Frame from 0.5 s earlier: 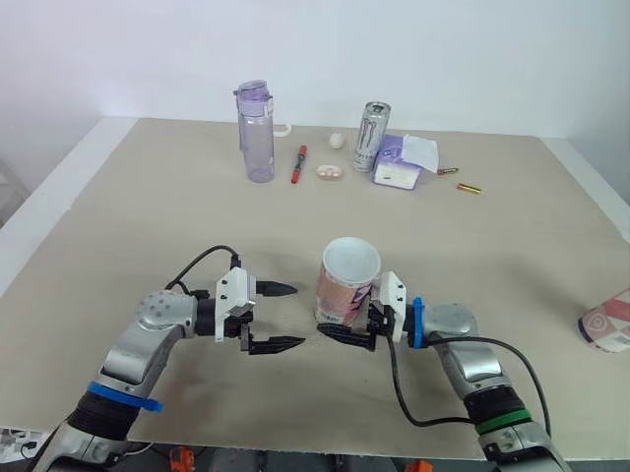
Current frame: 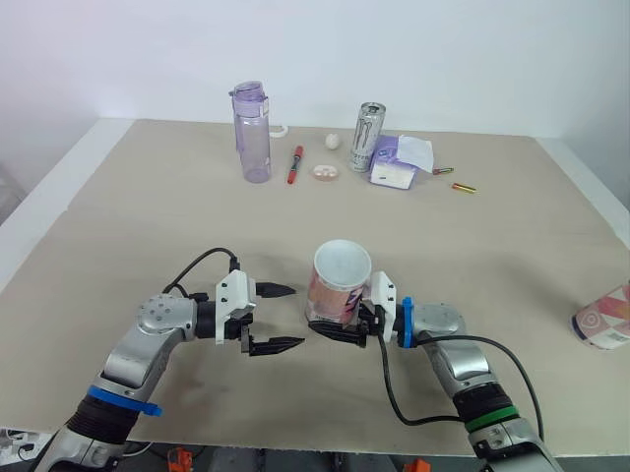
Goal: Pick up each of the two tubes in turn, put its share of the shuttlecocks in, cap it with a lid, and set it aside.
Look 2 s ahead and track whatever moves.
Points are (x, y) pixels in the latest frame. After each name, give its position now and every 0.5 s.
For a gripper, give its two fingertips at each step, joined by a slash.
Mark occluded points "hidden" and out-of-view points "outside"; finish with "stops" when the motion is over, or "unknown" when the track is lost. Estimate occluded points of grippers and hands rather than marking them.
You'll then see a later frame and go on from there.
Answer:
pink patterned shuttlecock tube with white lid: (338, 284) (452, 265) (555, 264) (554, 266) (550, 268)
left gripper: (296, 291)/(305, 339) (300, 290)/(309, 339) (310, 289)/(319, 338) stops
right gripper: (308, 324)/(318, 283) (401, 288)/(439, 263) (496, 274)/(545, 267) (491, 278)/(554, 274) (488, 309)/(559, 314)

